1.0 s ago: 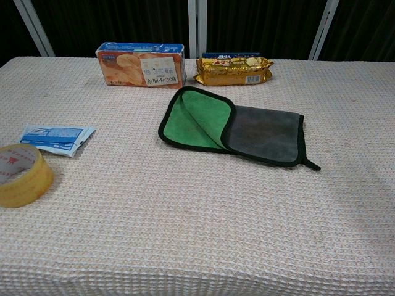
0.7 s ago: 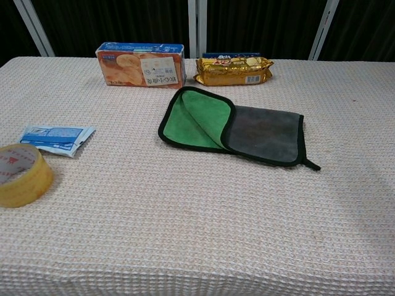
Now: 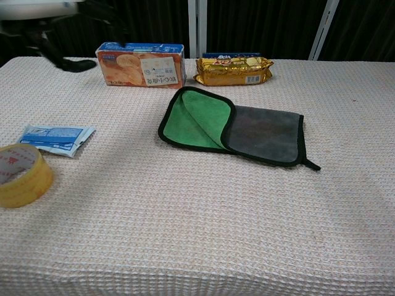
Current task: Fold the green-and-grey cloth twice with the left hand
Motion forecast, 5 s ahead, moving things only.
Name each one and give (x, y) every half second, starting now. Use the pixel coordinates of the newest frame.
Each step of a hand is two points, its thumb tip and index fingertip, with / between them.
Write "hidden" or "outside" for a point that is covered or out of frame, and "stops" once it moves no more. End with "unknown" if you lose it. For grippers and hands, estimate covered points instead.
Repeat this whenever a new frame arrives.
five-fingered robot hand: (95, 64)/(123, 45) (200, 79)/(218, 73) (217, 102)/(230, 96) (217, 104)/(224, 99) (218, 97)/(225, 91) (171, 96)/(178, 88) (149, 111)/(172, 94) (141, 110)/(163, 86) (155, 123)/(181, 100) (164, 124)/(178, 108) (164, 113)/(173, 104)

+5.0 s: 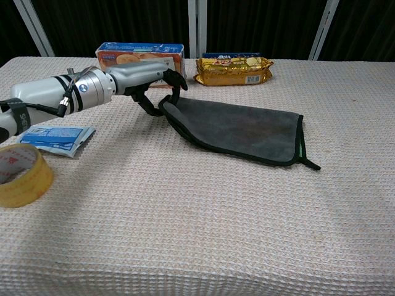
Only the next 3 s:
green-and-grey cloth: (235, 129) (242, 129) (260, 128) (263, 132) stops
five-fingered robot hand: (164, 113)/(173, 104) (190, 104)/(200, 96) (258, 86)/(264, 81) (268, 116)/(283, 99) (261, 125)/(288, 90) (222, 91)/(240, 48) (136, 66)/(147, 25)

